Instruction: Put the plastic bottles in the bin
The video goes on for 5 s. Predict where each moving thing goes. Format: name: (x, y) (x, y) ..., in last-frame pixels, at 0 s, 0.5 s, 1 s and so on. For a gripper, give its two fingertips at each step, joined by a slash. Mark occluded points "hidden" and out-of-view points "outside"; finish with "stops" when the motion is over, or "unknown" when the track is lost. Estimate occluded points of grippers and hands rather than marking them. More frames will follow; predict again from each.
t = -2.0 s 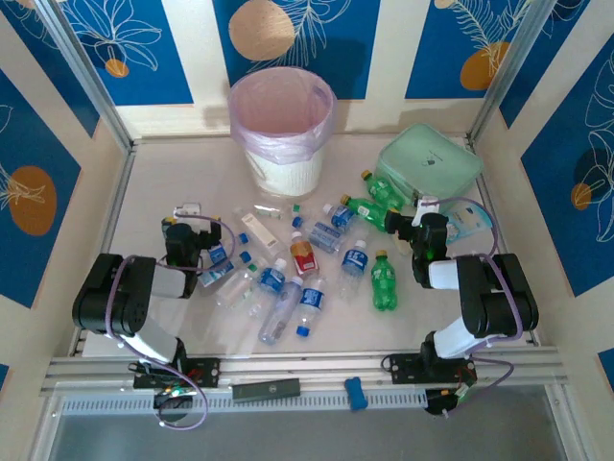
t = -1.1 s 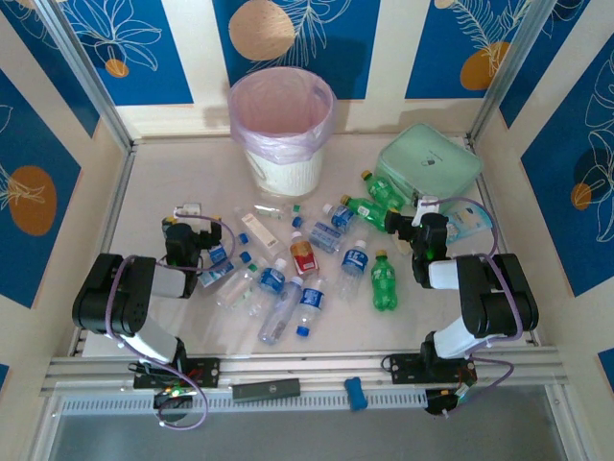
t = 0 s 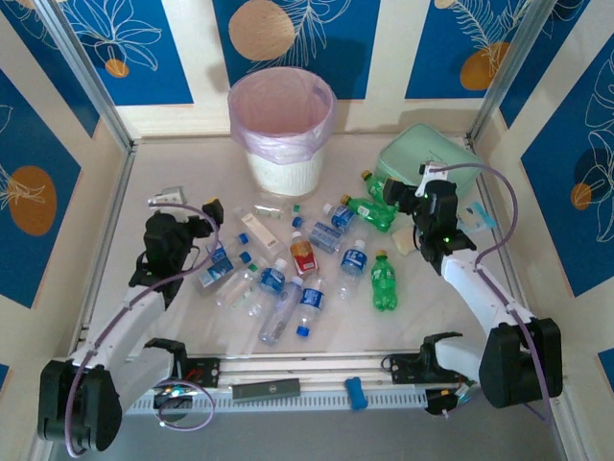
green bottle with yellow cap: (384, 282) (384, 282) (384, 282) (385, 279) (377, 243) (347, 153) (293, 85) (276, 100) hidden hidden hidden
robot's left gripper: (179, 205)/(213, 199) (229, 218)/(258, 218) (241, 212)/(268, 208) (229, 210)/(258, 204) (214, 212)/(243, 203) (189, 226)/(215, 212) (190, 238)/(217, 227) (189, 245)/(218, 236) (189, 246)/(218, 237) (190, 248)/(219, 237) (217, 231)/(244, 218)
robot's right gripper: (395, 181)/(428, 186) (379, 242)/(406, 249) (377, 276)/(404, 281) (375, 278)/(395, 282) (376, 259)/(395, 263) (340, 149)/(357, 152) (280, 78)/(296, 79) (266, 101)/(285, 100) (266, 88)/(292, 85) (291, 129)/(324, 122) (329, 190)/(362, 189)

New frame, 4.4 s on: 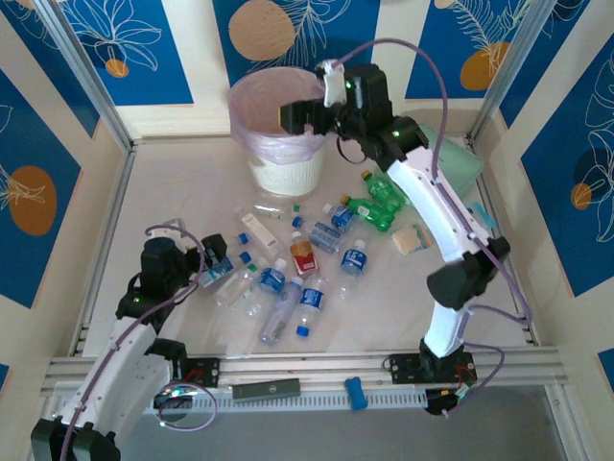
clear bottle with white label: (260, 232) (260, 232) (260, 232) (260, 232) (260, 232) (258, 231) (254, 228) (250, 225) (222, 204) (186, 153) (220, 71)
robot's left gripper: (189, 248)/(218, 238) (207, 235)/(234, 221) (243, 232)/(274, 219) (251, 236)/(280, 221) (251, 239)/(276, 227) (255, 239)/(273, 229) (255, 237)/(270, 229) (245, 228)/(260, 221) (217, 207)/(232, 199) (187, 173)/(204, 166) (207, 73)/(226, 70)
robot's right gripper: (284, 112)/(318, 105) (321, 185)/(354, 181) (353, 200)/(384, 207) (368, 206)/(398, 216) (372, 203)/(401, 214) (373, 204)/(401, 215) (375, 203)/(404, 215) (375, 204)/(403, 215) (372, 204)/(400, 216) stops

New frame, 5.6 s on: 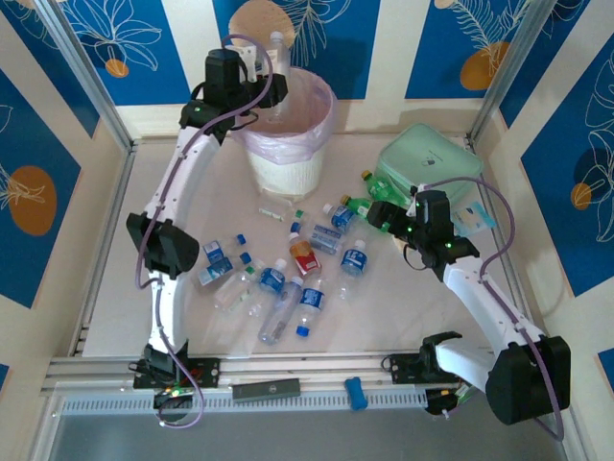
blue-label bottle with white cap: (352, 270) (352, 270) (352, 270) (352, 270) (352, 270) (352, 270) (351, 271) (351, 270) (345, 244) (334, 201) (324, 158)
robot's left gripper: (268, 84)/(283, 82) (272, 94)/(297, 91) (267, 87)/(297, 86) (244, 142)/(274, 146) (219, 215)/(250, 213) (221, 241)/(248, 234) (217, 237)/(244, 230) (216, 236)/(244, 230) (214, 236)/(242, 229) (212, 236)/(240, 228) (206, 241)/(234, 231)
robot's right gripper: (375, 210)/(404, 222) (376, 211)/(405, 223) (377, 206)/(407, 217) (374, 201)/(406, 210) (350, 235)/(381, 247) (343, 260)/(374, 273) (341, 262)/(368, 274) (342, 262)/(363, 272) (344, 261)/(362, 269) (346, 233)/(363, 240) (324, 167)/(342, 171)

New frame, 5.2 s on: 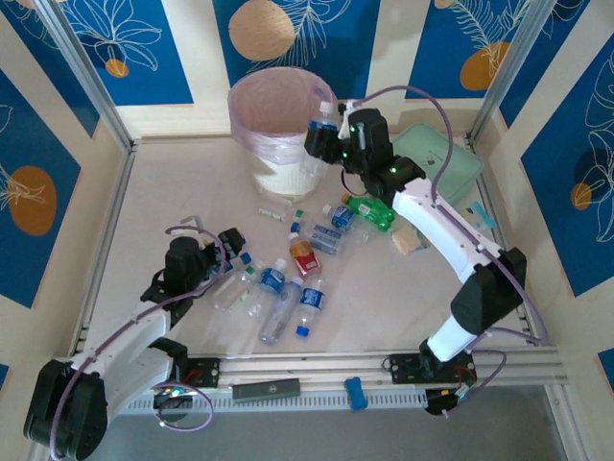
blue-label bottle with white cap: (319, 141) (296, 89) (287, 88) hidden hidden hidden hidden hidden hidden hidden hidden
robot's left gripper: (207, 241)/(233, 230) (205, 243)/(231, 232) (204, 245)/(231, 234) (204, 245)/(231, 234) (205, 245)/(231, 234) (213, 236)/(240, 229) (240, 232)/(268, 229) (256, 226)/(283, 223) (260, 222)/(287, 220) stops
robot's right gripper: (311, 137)/(328, 140) (287, 76)/(304, 76) (276, 92)/(294, 92) (270, 95)/(299, 95) (270, 96)/(300, 95) (288, 109)/(320, 104) (335, 167)/(368, 162) (373, 192)/(400, 189) (374, 188)/(396, 182) (372, 196)/(392, 188) (370, 202)/(390, 194)

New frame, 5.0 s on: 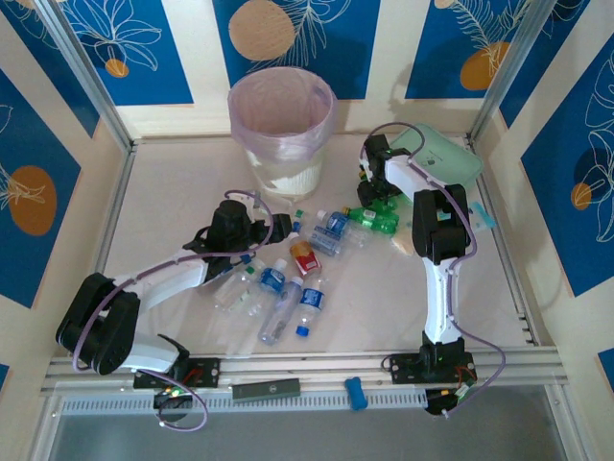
green bottle with yellow cap: (377, 193) (376, 191) (370, 169) (361, 134) (328, 93) hidden hidden hidden hidden hidden hidden
robot's left gripper: (261, 222)/(288, 220) (260, 222)/(287, 219) (253, 222)/(281, 218) (223, 228)/(249, 218) (206, 232)/(231, 221) (199, 243)/(226, 233) (198, 246)/(226, 237) (199, 248)/(227, 238) (200, 248)/(228, 237) (191, 238)/(223, 229) (186, 247)/(220, 240)
robot's right gripper: (370, 202)/(390, 194) (371, 202)/(386, 195) (365, 178)/(381, 173) (352, 143)/(368, 142) (321, 103)/(336, 103) (269, 100)/(284, 97) (266, 111)/(284, 106) (260, 109)/(290, 101) (271, 118)/(304, 109) (299, 177)/(331, 168) (319, 209)/(350, 208)

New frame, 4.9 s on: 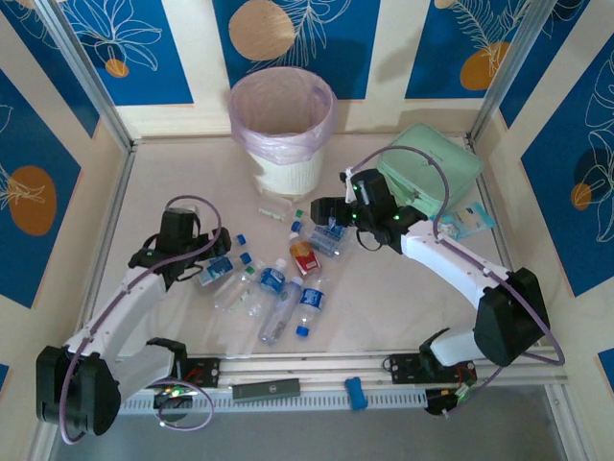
small blue-label bottle with blue cap: (215, 252) (215, 252) (215, 252) (214, 251) (212, 250) (206, 245) (201, 240) (199, 227) (209, 182) (230, 115) (261, 109)
robot's left gripper: (188, 246)/(222, 238) (186, 238)/(221, 239) (198, 238)/(230, 245) (199, 242)/(230, 250) (198, 243)/(228, 251) (202, 244)/(225, 250) (199, 243)/(216, 247) (191, 218)/(209, 220) (199, 182)/(217, 182) (234, 100)/(248, 99) (272, 73)/(287, 76)
robot's right gripper: (318, 208)/(349, 206) (319, 204)/(350, 204) (324, 204)/(355, 205) (325, 204)/(356, 206) (328, 204)/(359, 206) (330, 205)/(362, 207) (335, 204)/(367, 207) (338, 221)/(369, 226) (339, 234)/(370, 241) stops

